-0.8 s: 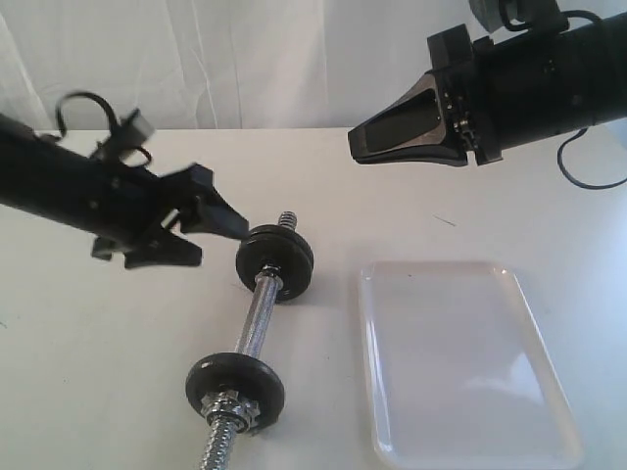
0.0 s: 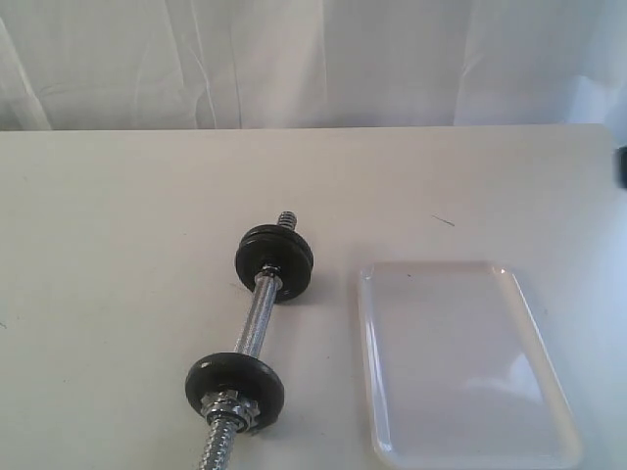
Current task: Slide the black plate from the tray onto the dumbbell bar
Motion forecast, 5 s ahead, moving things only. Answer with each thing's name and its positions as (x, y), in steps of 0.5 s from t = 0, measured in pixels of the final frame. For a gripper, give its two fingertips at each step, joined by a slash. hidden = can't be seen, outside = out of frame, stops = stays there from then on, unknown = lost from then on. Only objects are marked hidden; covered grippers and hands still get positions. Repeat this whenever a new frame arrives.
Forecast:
robot's right gripper: (607, 174)/(607, 174) outside outside outside outside outside outside outside outside stops

